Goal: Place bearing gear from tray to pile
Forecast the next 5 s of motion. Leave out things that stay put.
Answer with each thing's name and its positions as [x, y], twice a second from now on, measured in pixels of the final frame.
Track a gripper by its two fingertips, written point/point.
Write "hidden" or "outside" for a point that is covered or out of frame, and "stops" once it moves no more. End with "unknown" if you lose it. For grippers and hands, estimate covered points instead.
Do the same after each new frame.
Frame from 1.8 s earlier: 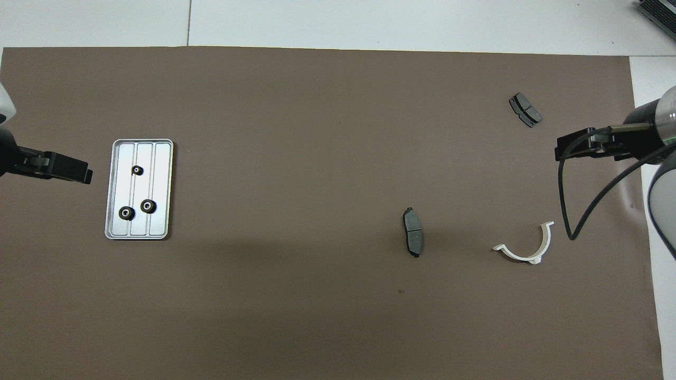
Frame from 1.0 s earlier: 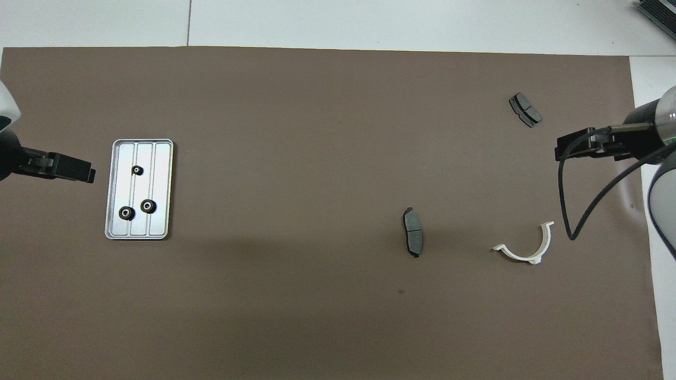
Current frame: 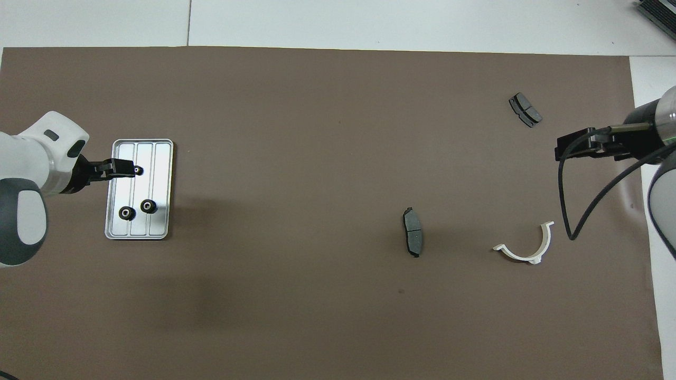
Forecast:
black bearing gear: [148, 206] [148, 206] [148, 206] [148, 206] [148, 206] [166, 181] [235, 167] hidden hidden hidden [319, 174]
robot's left gripper: [137, 176]/[97, 188] [155, 181]/[127, 195] [160, 190]/[137, 202] [162, 195]/[139, 206] [156, 198]/[143, 204] [147, 175]/[133, 181] [243, 155]/[231, 163] [315, 163]/[306, 173] [319, 157]/[300, 183] [222, 141]/[190, 169] [144, 168]/[104, 182]

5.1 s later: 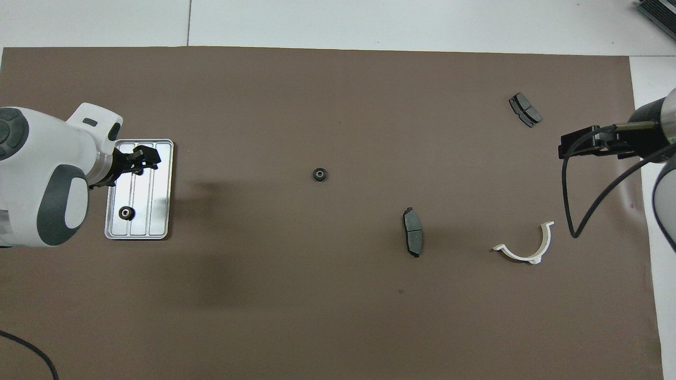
black bearing gear: [127, 213] [127, 213] [127, 213] [127, 213] [123, 206] [112, 187] [108, 177] [110, 176] [112, 176] [147, 174] [238, 175]
robot's left gripper: [127, 178]/[87, 189] [128, 195]/[90, 206] [143, 203]/[116, 212] [139, 203]/[121, 209] [133, 202]/[119, 207] [113, 178]/[97, 183] [114, 169]/[97, 175] [117, 169]/[100, 174] [117, 169]/[100, 175] [144, 165]/[128, 172] [277, 168]/[265, 179]
robot's right gripper: [605, 150]/[550, 152] [517, 145]/[464, 150] [415, 143]/[366, 150] [349, 150]/[307, 155] [334, 157]/[297, 158] [338, 170]/[302, 171] [337, 176]/[307, 177] [328, 176]/[311, 177] [326, 176]/[313, 177] [355, 152]/[341, 152] [463, 124]/[449, 125]

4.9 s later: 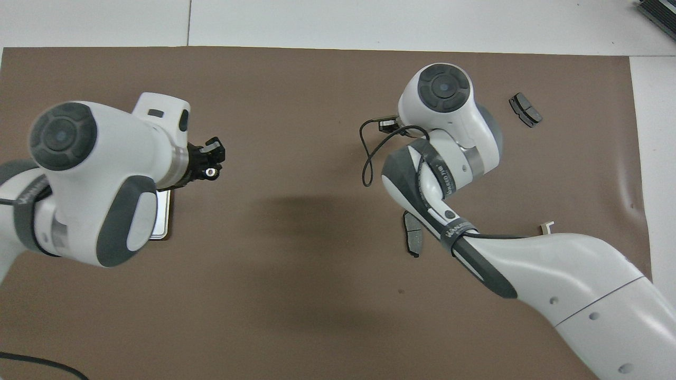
black bearing gear: [211, 172] [310, 182] [321, 186] [328, 189] [328, 189] hidden hidden hidden hidden hidden hidden
small black bearing gear: hidden [137, 170] [137, 170] hidden hidden [137, 170] [137, 170] [137, 170] [137, 170] [128, 163] [232, 157]
robot's left gripper: [251, 166]/[238, 176] [312, 170]/[303, 182] [331, 170]/[319, 189] [270, 146]/[243, 177] [161, 148]/[123, 162] [144, 152]/[107, 159] [148, 161]/[121, 166] [146, 166]/[127, 169] [141, 166]/[132, 167] [131, 158]/[122, 161] [234, 148]/[225, 155]
robot's right gripper: [439, 124]/[425, 125] [506, 134]/[492, 134] [537, 150]/[517, 149] [522, 132]/[481, 135] [411, 141]/[371, 146] [343, 175]/[307, 178] [342, 183]/[314, 185] [336, 185]/[322, 186] [358, 167]/[345, 167] [454, 127]/[440, 128] [495, 118]/[481, 120]

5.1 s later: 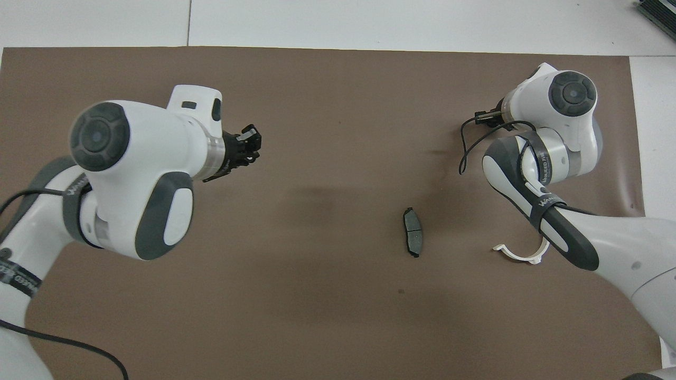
small black bearing gear: [251, 156] [281, 168] [311, 181] [330, 188] hidden hidden hidden hidden hidden hidden [478, 149]
robot's left gripper: [255, 151]/[247, 157] [326, 177]/[320, 184] [332, 168]/[317, 185] [241, 141]/[209, 167] [164, 151]/[124, 161] [127, 176]/[80, 171] [80, 168]/[26, 168] [92, 168]/[39, 165] [87, 168]/[35, 165] [78, 179]/[23, 175] [81, 183]/[24, 178]
robot's right gripper: [498, 118]/[485, 119] [507, 105]/[471, 111] [438, 115]/[400, 118] [379, 145]/[342, 145] [338, 182]/[305, 183] [341, 182]/[323, 182] [337, 183]/[328, 182] [382, 144]/[373, 144] [465, 128]/[455, 130] [487, 142]/[469, 143] [523, 140]/[479, 139]

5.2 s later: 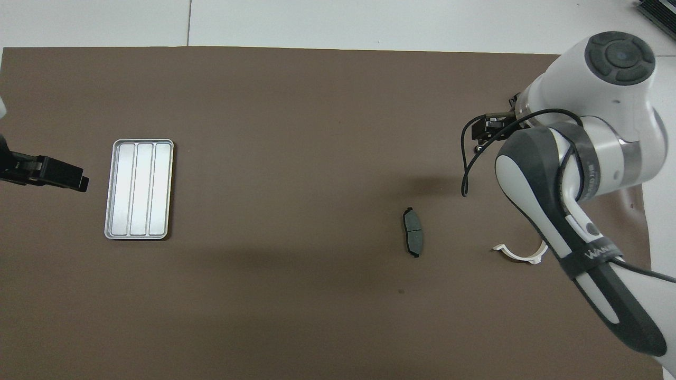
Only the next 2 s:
robot's right gripper: [545, 141]/[496, 139] [575, 162]/[518, 158] [570, 154]/[514, 151] [569, 155]/[515, 154] [581, 157]/[529, 157]

